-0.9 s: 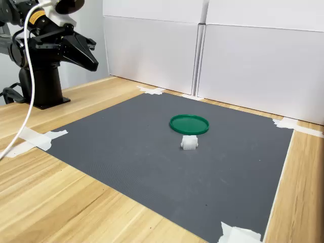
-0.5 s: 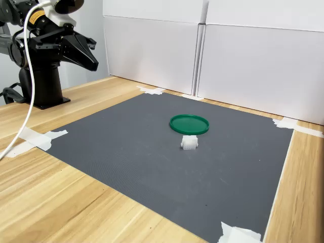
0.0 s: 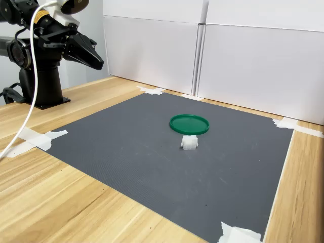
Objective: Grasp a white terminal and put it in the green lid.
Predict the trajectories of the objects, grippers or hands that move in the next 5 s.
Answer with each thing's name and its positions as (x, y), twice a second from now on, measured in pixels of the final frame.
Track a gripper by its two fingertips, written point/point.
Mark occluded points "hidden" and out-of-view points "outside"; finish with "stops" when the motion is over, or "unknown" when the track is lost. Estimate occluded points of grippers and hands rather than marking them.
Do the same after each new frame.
gripper: (101, 68)/(101, 68) (110, 54)/(110, 54) (125, 62)/(125, 62) (158, 64)/(158, 64) (175, 70)/(176, 70) (178, 84)/(186, 90) (175, 107)/(185, 121) (178, 121)/(188, 138) (182, 128)/(193, 146) (188, 133)/(197, 150) (185, 129)/(194, 146)

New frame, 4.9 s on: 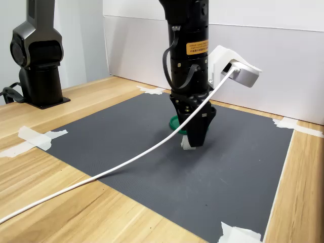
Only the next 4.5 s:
white terminal: (189, 142) (189, 142) (201, 114) (210, 86) (206, 76) (187, 108) (185, 115) (183, 120) stops
gripper: (186, 128)/(195, 145) (185, 135)/(194, 153) (184, 141)/(185, 144) (211, 79)/(214, 80) (200, 80)/(203, 82) (185, 109)/(187, 111) (179, 113)/(192, 123) (222, 47)/(229, 43) outside outside

